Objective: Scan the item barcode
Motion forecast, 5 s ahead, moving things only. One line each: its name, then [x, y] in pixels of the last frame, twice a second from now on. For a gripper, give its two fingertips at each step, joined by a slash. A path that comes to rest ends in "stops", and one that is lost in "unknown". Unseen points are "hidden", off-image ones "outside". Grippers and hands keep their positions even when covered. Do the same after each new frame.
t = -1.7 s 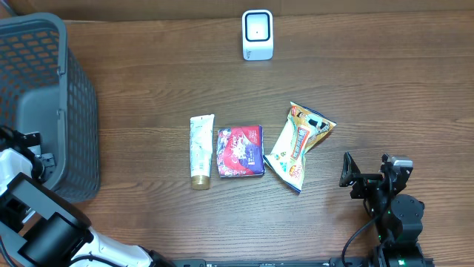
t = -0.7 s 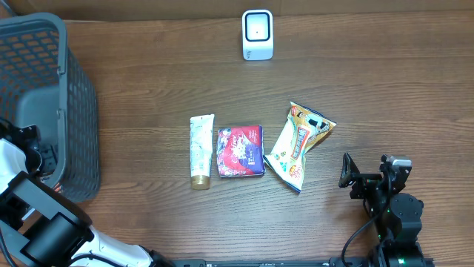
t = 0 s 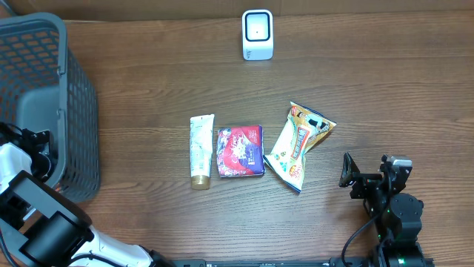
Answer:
small orange packet: hidden hidden [24, 161] [36, 79] [181, 78] [260, 114] [276, 128] [286, 141] [283, 148] stops
robot's left gripper: [46, 178]/[73, 170] [60, 174]/[60, 174] [20, 139]/[21, 139] [34, 55]/[34, 55] [194, 59]/[194, 59] [270, 101]/[270, 101] [289, 112]/[289, 112] [293, 122]/[293, 122] [289, 133]/[304, 123] [289, 100]/[304, 91] [244, 76]/[276, 71]
robot's right gripper: [345, 155]/[381, 156] [345, 155]/[381, 156] [345, 155]/[381, 156] [345, 155]/[381, 156] [346, 154]/[382, 155] [346, 154]/[382, 155] [346, 154]/[382, 155] [346, 153]/[382, 155] [346, 153]/[382, 155] [331, 159]/[363, 154] [331, 178]/[359, 174]

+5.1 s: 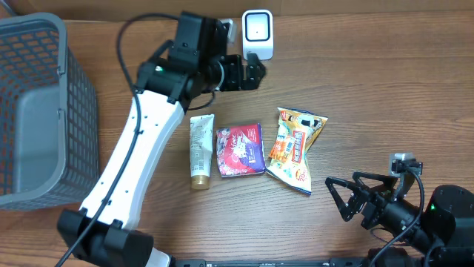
small orange packet: [282, 149] [282, 149] [282, 149] [282, 149] [281, 150] [279, 151] [278, 151] [278, 152] [275, 154] [269, 152] [265, 141]
robot's left gripper: [222, 74]/[259, 70] [154, 45]/[197, 49] [147, 43]/[189, 50] [149, 45]/[191, 53] [150, 47]/[191, 54] [150, 48]/[191, 55] [149, 50]/[191, 57] [147, 50]/[189, 57] [147, 50]/[189, 57] [165, 53]/[203, 63] [223, 94]/[223, 94]
robot's right gripper: [326, 181]/[351, 174] [307, 166]/[323, 171] [257, 165]/[276, 170] [265, 159]/[284, 166] [270, 154]/[286, 160] [274, 155]/[282, 158] [272, 154]/[285, 160] [277, 158]/[281, 160] [281, 166]/[282, 166] [271, 156]/[272, 156] [276, 152]/[277, 152]

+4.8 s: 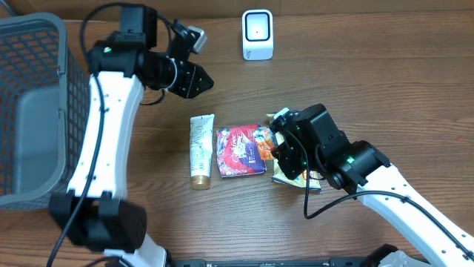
small orange packet: [265, 143] [264, 138] [262, 133] [261, 130] [263, 125] [264, 122] [265, 118] [266, 114] [269, 114] [273, 123] [272, 119]
robot's left gripper: [203, 80]/[210, 83] [234, 109]/[243, 101] [250, 104]/[253, 93] [257, 107]/[261, 93] [257, 108]/[261, 93] [254, 108]/[260, 92] [255, 106]/[260, 93] [261, 102]/[263, 97] [262, 99]/[262, 99] [262, 98]/[262, 98] [232, 93]/[250, 78]
robot's right gripper: [274, 153]/[275, 152] [274, 148]/[275, 148] [272, 143]/[272, 143] [271, 139]/[272, 138] [273, 134]/[274, 134] [274, 130]/[275, 130] [275, 129]/[276, 129] [276, 123]/[276, 123] [273, 125]/[282, 118] [263, 135]/[295, 114] [277, 125]/[312, 119]

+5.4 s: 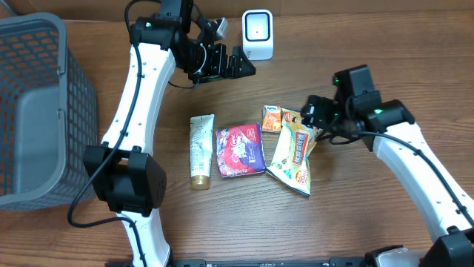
small orange packet: [272, 119] [272, 119] [272, 119] [272, 119] [272, 119] [272, 119] [270, 118] [266, 112] stops
yellow snack bag: [295, 151] [295, 151] [293, 150] [284, 149] [271, 146] [274, 137] [278, 136] [299, 136] stops
robot's left gripper: [224, 75]/[252, 70] [219, 75]/[249, 70] [218, 75]/[248, 71] [214, 79]/[245, 74] [210, 80]/[242, 76] [209, 87]/[241, 80] [209, 89]/[241, 82] stops
robot's right gripper: [303, 115]/[332, 125] [294, 136]/[319, 145] [297, 148]/[312, 154] [290, 159]/[291, 159] [273, 148]/[273, 148] [274, 145]/[274, 145] [280, 122]/[283, 143] [311, 86]/[308, 120] [315, 79]/[326, 96] [330, 120]/[354, 137] [328, 123]/[343, 145]

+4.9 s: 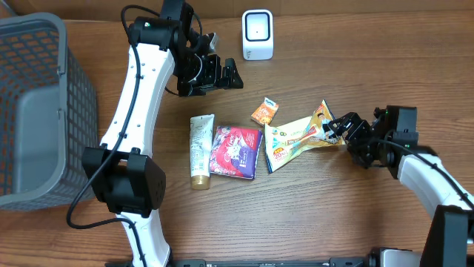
yellow snack bag: [301, 137] [295, 135] [292, 132] [347, 121] [356, 123] [296, 153] [316, 136] [322, 128] [328, 120] stops
robot's left gripper: [208, 92]/[240, 85] [207, 94]/[239, 87] [207, 96]/[239, 89] [202, 86]/[235, 80] [199, 71]/[232, 66] [188, 70]/[220, 64] [186, 70]/[218, 63] [186, 66]/[218, 60] [186, 64]/[218, 58] [185, 67]/[217, 61] [179, 62]/[211, 57]
robot's right gripper: [329, 124]/[346, 146] [327, 133]/[328, 135] [322, 127]/[322, 127] [360, 113]/[360, 113] [363, 117]/[363, 117] [331, 141]/[331, 141] [334, 114]/[334, 114] [361, 102]/[361, 102] [326, 90]/[350, 81] [267, 118]/[304, 102] [278, 134]/[310, 117]

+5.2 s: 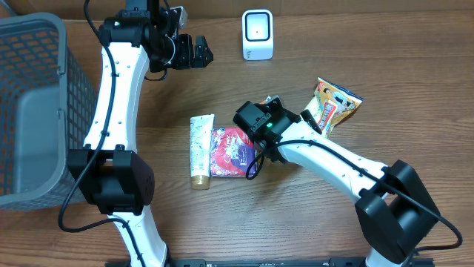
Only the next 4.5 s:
yellow snack bag: [329, 119] [329, 119] [327, 120] [310, 132] [274, 142] [238, 136] [229, 131] [254, 131] [272, 131] [282, 129]
robot's left gripper: [178, 62]/[210, 57] [178, 63]/[210, 58] [178, 62]/[210, 57] [175, 64]/[208, 58] [165, 68]/[197, 61] [165, 68]/[197, 61] [165, 69]/[197, 61] [165, 69]/[197, 61] [168, 69]/[200, 61] [173, 72]/[204, 64]
robot's right gripper: [282, 143]/[312, 126] [287, 138]/[314, 122] [291, 139]/[299, 134] [284, 148]/[284, 148] [244, 127]/[244, 127] [218, 114]/[218, 114] [232, 122]/[232, 122] [270, 106]/[294, 118] [293, 96]/[324, 103] [292, 128]/[327, 141]

